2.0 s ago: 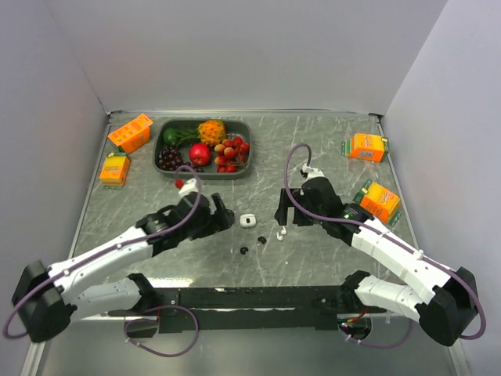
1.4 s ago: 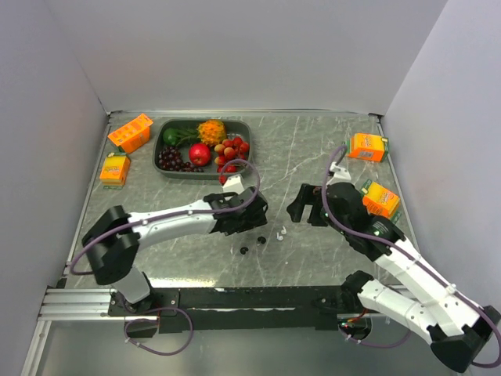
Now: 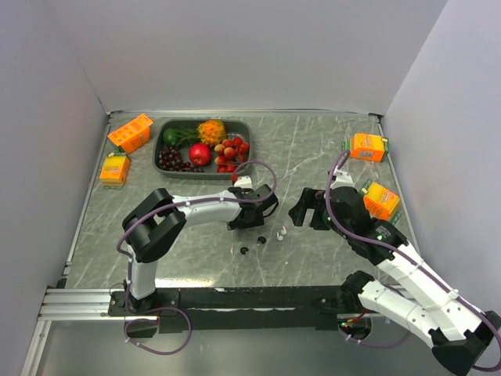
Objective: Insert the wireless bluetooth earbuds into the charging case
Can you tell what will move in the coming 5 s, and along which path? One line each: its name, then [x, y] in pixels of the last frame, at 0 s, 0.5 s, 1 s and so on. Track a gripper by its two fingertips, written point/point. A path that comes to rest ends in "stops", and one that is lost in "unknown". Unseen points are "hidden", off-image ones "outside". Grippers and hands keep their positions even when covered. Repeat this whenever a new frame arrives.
robot's left gripper: [234, 226]/[253, 223] [233, 227]/[256, 225] [236, 226]/[255, 227] [238, 226]/[253, 227] [247, 228]/[247, 228] [235, 229]/[251, 231] [228, 235]/[241, 236] [245, 229]/[256, 230] [239, 216]/[255, 216] [237, 212]/[257, 215] [240, 212]/[264, 218]

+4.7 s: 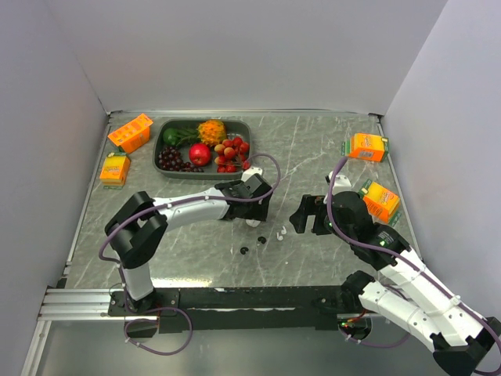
robot's left gripper: [237, 211]/[261, 215] [242, 214]/[263, 219] [248, 218]/[257, 221] [245, 220]/[257, 218] [241, 219]/[249, 212] [248, 222]/[258, 213] [247, 218]/[270, 206] [239, 210]/[264, 220] [246, 201]/[266, 215] [240, 209]/[258, 226] [241, 209]/[257, 227]
robot's right gripper: [291, 217]/[315, 216] [292, 218]/[316, 217] [294, 217]/[319, 216] [294, 216]/[318, 216] [294, 214]/[318, 216] [293, 218]/[317, 219] [295, 217]/[319, 218] [301, 216]/[325, 216] [302, 217]/[325, 217] [303, 220]/[327, 221] [304, 223]/[329, 223]

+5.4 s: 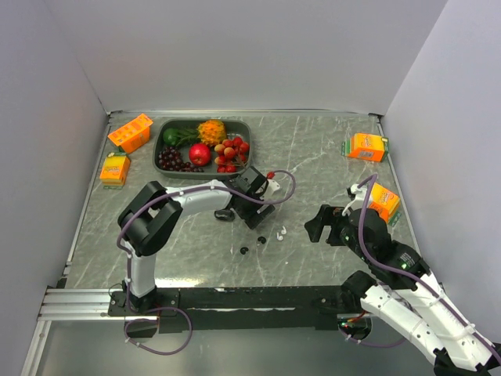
white charging case: hidden hidden hidden [259, 237] [258, 239] [256, 241] [257, 240] [258, 239] [256, 233] [253, 229] [252, 228]
robot's left gripper: [242, 208]/[256, 226] [250, 211]/[258, 223] [241, 215]/[251, 226] [255, 229]/[262, 243] [258, 232]/[265, 248] [255, 231]/[263, 247] [255, 229]/[263, 245] [253, 228]/[261, 244] [250, 227]/[258, 243] [248, 224]/[257, 240] [248, 223]/[257, 238]
robot's right gripper: [306, 224]/[331, 224] [307, 224]/[332, 225] [308, 219]/[333, 220] [282, 224]/[303, 220] [260, 230]/[280, 223] [255, 232]/[275, 225] [255, 231]/[275, 224] [256, 230]/[275, 224] [258, 229]/[279, 223] [255, 224]/[269, 220] [253, 223]/[259, 222]

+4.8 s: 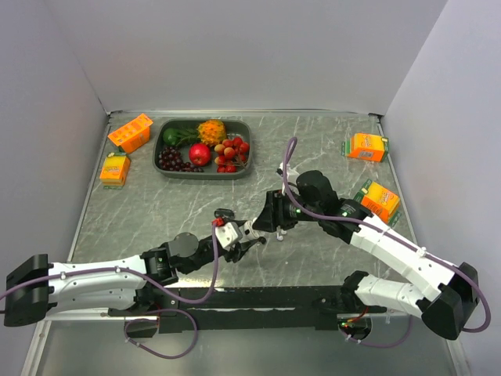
white charging case: [252, 229] [252, 228] [257, 227] [267, 220] [273, 226] [266, 234] [261, 235] [259, 234] [258, 234] [256, 233] [254, 232]
robot's left gripper: [248, 223]/[257, 239] [246, 223]/[256, 238] [242, 216]/[259, 242] [242, 217]/[258, 243] [249, 222]/[256, 250] [254, 223]/[255, 248] [257, 231]/[256, 252] [257, 233]/[257, 252] [260, 231]/[259, 249] [259, 232]/[258, 249] [259, 238]/[258, 245]
robot's right gripper: [253, 225]/[264, 222] [255, 223]/[256, 222] [260, 221]/[262, 220] [273, 210]/[275, 208] [275, 220]/[276, 217] [264, 229]/[265, 226] [259, 226]/[260, 223] [258, 227]/[259, 224] stops

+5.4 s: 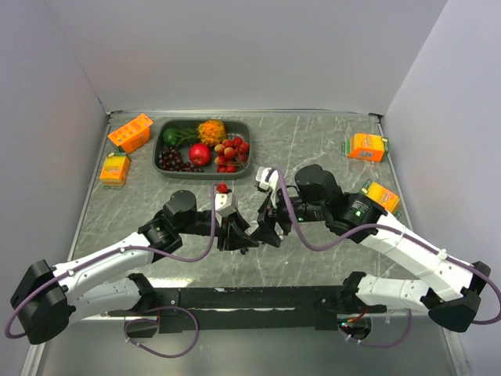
white charging case: [252, 232] [240, 230] [235, 226] [236, 233] [232, 233] [228, 234] [227, 235] [227, 236] stops
robot's left gripper: [259, 237]/[258, 244] [244, 233]/[245, 242] [237, 222]/[240, 229] [241, 235]/[245, 243] [236, 235]/[240, 242] [232, 235]/[237, 242] [232, 235]/[236, 242] [232, 237]/[237, 244] [231, 237]/[235, 245] stops
robot's right gripper: [250, 236]/[258, 212] [274, 203]/[295, 190] [275, 217]/[296, 215] [288, 224]/[295, 225] [284, 234]/[294, 235] [281, 230]/[290, 231] [284, 231]/[288, 231] [284, 215]/[285, 215] [290, 229]/[290, 229] [290, 231]/[290, 231] [275, 216]/[275, 216]

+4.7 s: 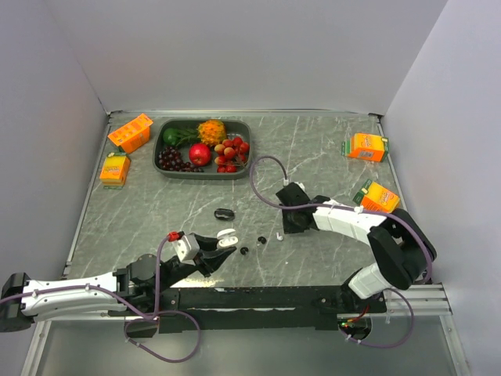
white earbud: hidden hidden [286, 221] hidden hidden hidden [324, 353] stops
robot's right gripper: [289, 230]/[289, 230] [271, 210]/[271, 210] [275, 216]/[288, 213] [277, 219]/[287, 216] [281, 220]/[282, 220] [274, 223]/[274, 223] [275, 211]/[281, 211] [281, 210]/[288, 211] [280, 211]/[288, 211] [278, 212]/[285, 212] [283, 219]/[290, 219]

